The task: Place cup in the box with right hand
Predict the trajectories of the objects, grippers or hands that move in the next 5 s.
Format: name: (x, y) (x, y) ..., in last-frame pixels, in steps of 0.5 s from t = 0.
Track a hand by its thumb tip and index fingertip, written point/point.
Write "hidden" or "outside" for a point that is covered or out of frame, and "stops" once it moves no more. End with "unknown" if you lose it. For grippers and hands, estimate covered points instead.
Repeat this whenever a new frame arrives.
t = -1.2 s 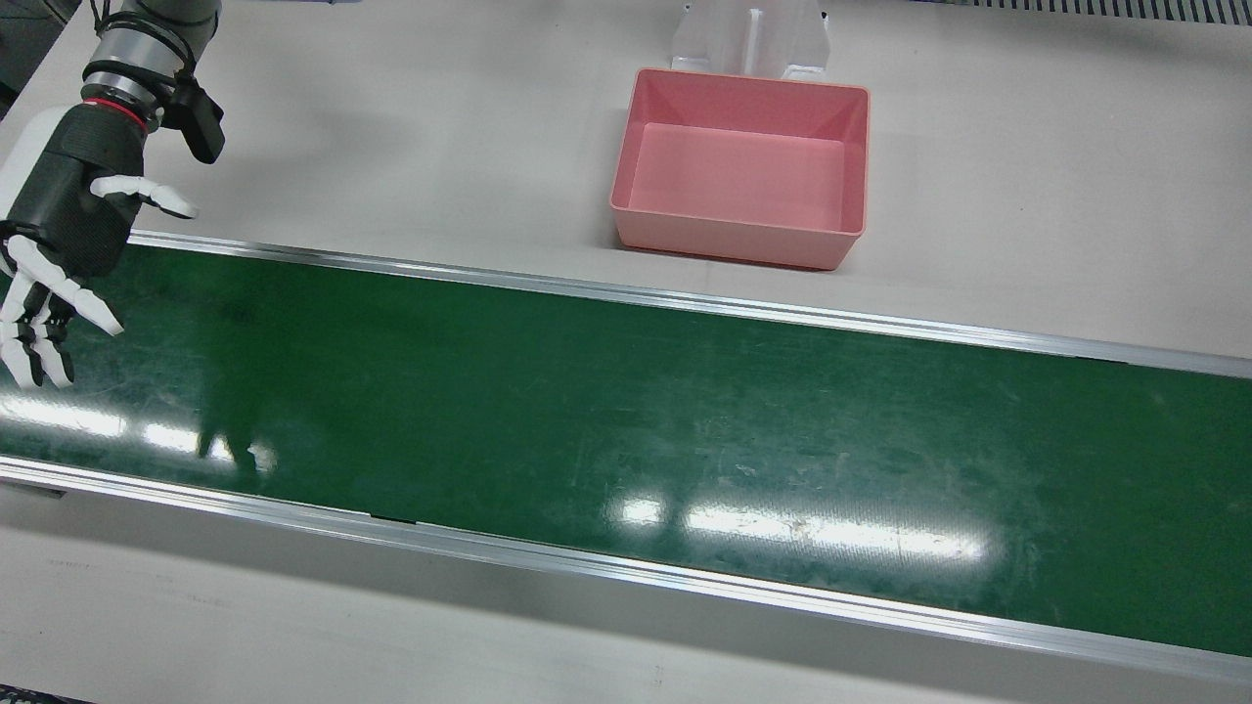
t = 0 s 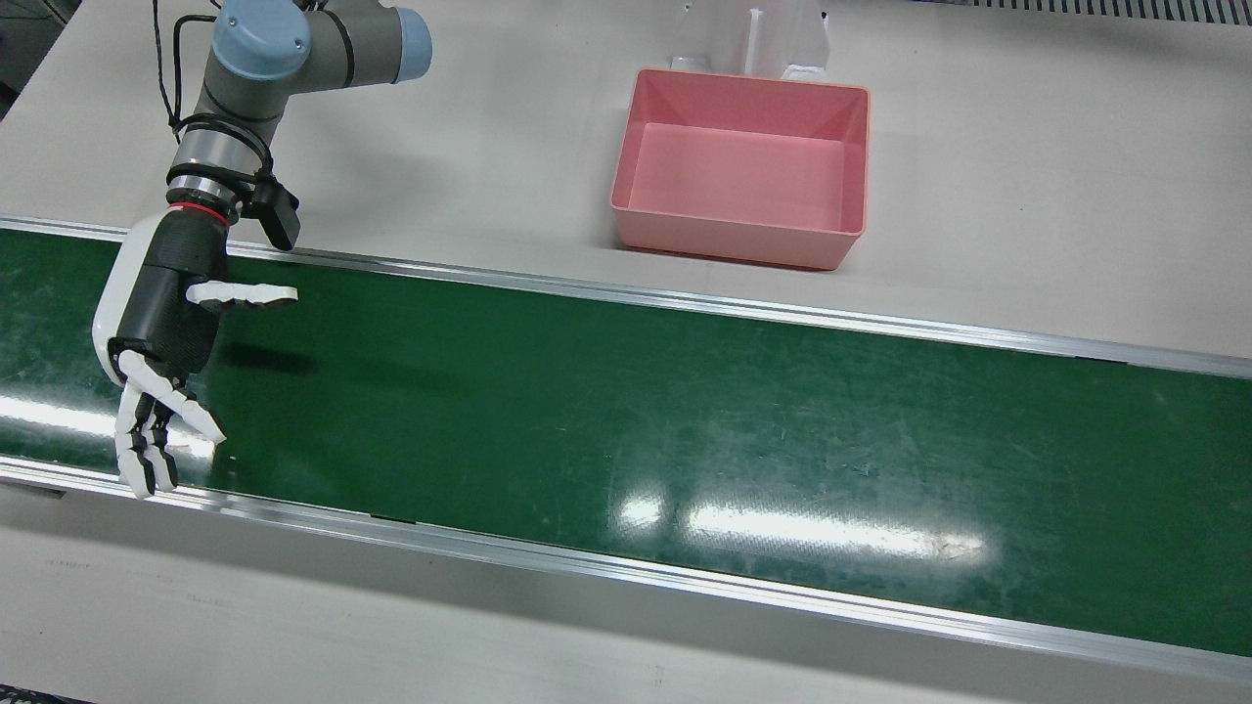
light blue plastic cup: hidden hidden hidden (1020, 466) (889, 447) (759, 428) (630, 409) (515, 394) (403, 380) (290, 366) (237, 338)
white and black robot hand: (295, 293)/(223, 438) (296, 302)/(225, 439) (297, 311)/(227, 441) (299, 318)/(231, 441) (312, 310)/(243, 437) (324, 303)/(255, 434) (333, 296)/(265, 430) (323, 290)/(251, 432) (323, 302)/(252, 431) (323, 314)/(254, 430) (307, 297)/(236, 403)

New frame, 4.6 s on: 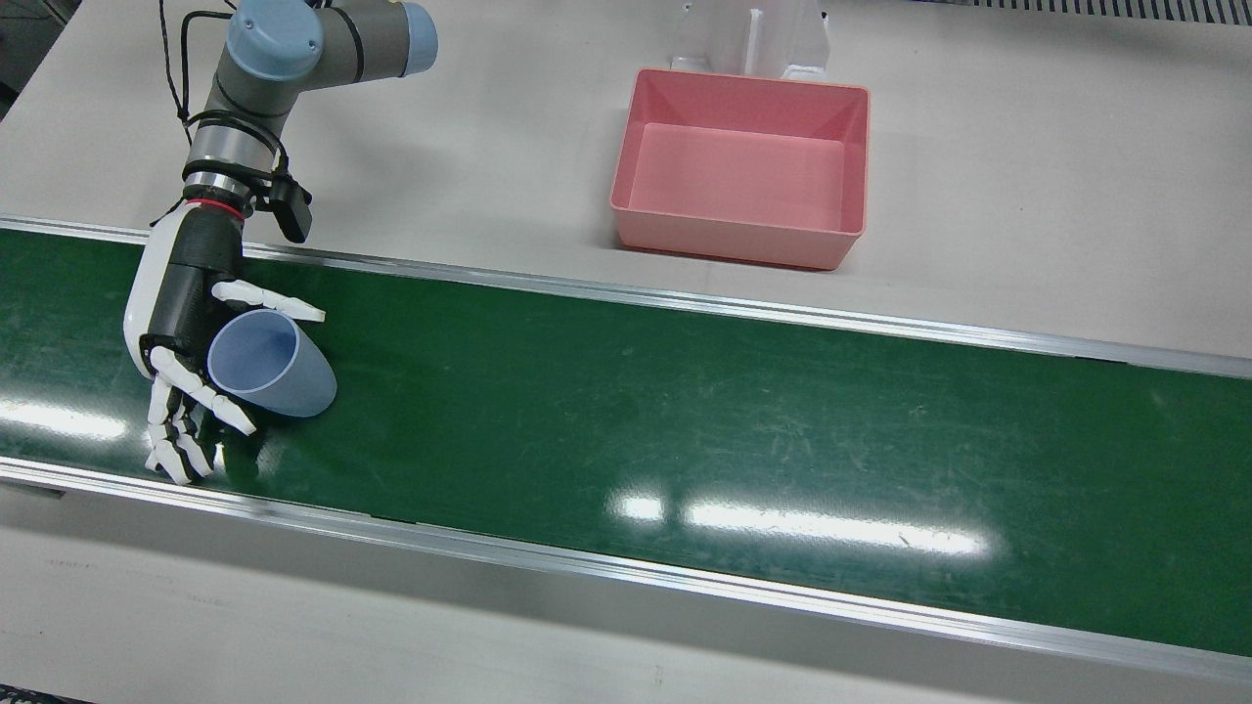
light blue plastic cup: (270, 364) (230, 333) (212, 295) (348, 210) (484, 125) (615, 49) (654, 117) (686, 170) (684, 159) (682, 148) (681, 139)
white and black robot hand: (323, 317)/(254, 430) (303, 293)/(232, 397) (299, 262)/(230, 357) (416, 181)/(374, 267) (532, 100)/(518, 177) (644, 23)/(655, 94) (675, 23)/(688, 121) (700, 23)/(714, 143) outside outside outside

